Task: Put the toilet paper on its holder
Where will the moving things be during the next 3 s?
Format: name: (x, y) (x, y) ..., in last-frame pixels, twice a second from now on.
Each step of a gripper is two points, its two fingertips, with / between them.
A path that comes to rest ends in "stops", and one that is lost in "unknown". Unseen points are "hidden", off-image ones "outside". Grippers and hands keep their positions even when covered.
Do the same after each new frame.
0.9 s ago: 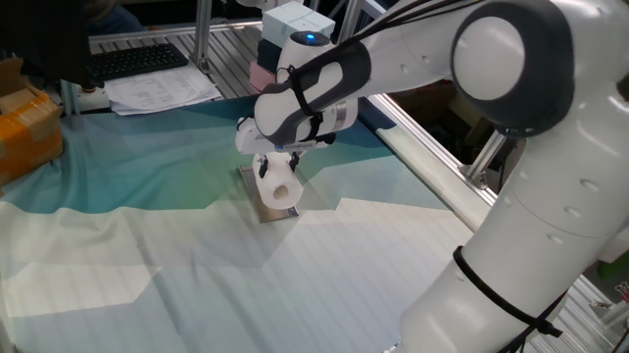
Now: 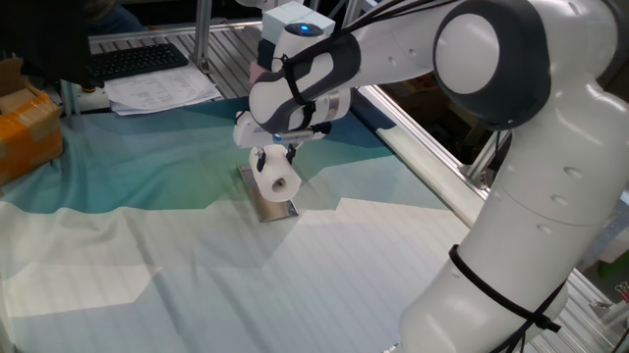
gripper: (284, 167)/(262, 170) (282, 167)/(259, 171) (282, 167)/(259, 171) (285, 166)/(256, 171) (289, 164)/(256, 169) (298, 165)/(263, 171) (299, 178)/(262, 184)

